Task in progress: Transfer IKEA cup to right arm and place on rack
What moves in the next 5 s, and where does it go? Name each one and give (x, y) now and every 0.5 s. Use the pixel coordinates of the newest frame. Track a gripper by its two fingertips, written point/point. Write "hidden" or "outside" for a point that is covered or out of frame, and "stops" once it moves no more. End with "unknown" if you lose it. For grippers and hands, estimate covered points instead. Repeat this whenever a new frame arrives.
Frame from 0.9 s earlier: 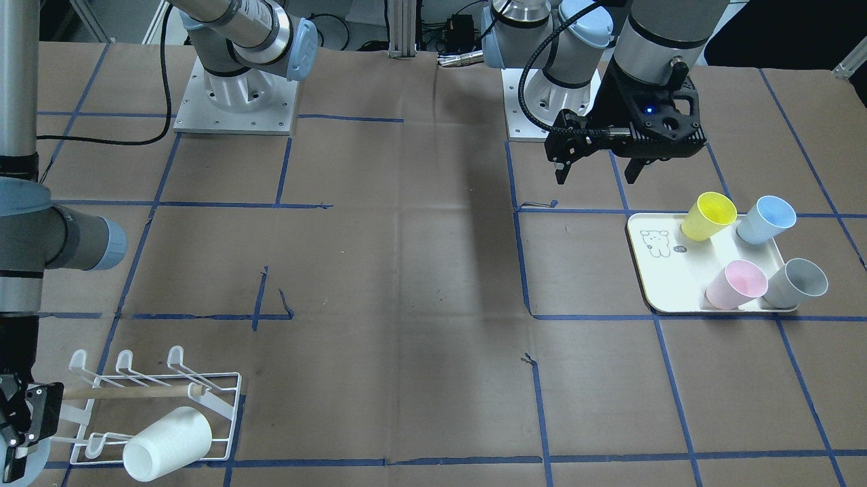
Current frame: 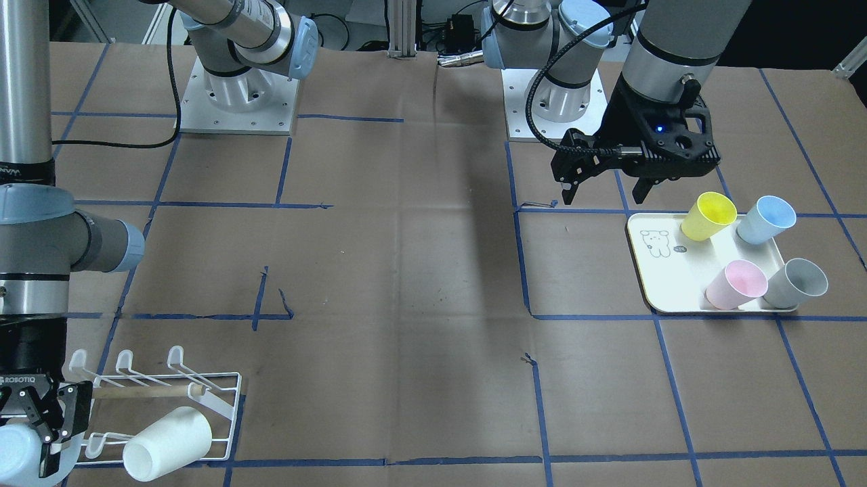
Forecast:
light blue cup: (33, 455) (51, 454) (65, 453) stops
robot's right gripper: (45, 477)/outside (44, 472)/outside (56, 462)/outside (146, 394)/(60, 394) (216, 285)/(142, 283) (265, 183)/(197, 184) (265, 146)/(196, 146) (261, 154)/(188, 154) (253, 186)/(177, 185) stops

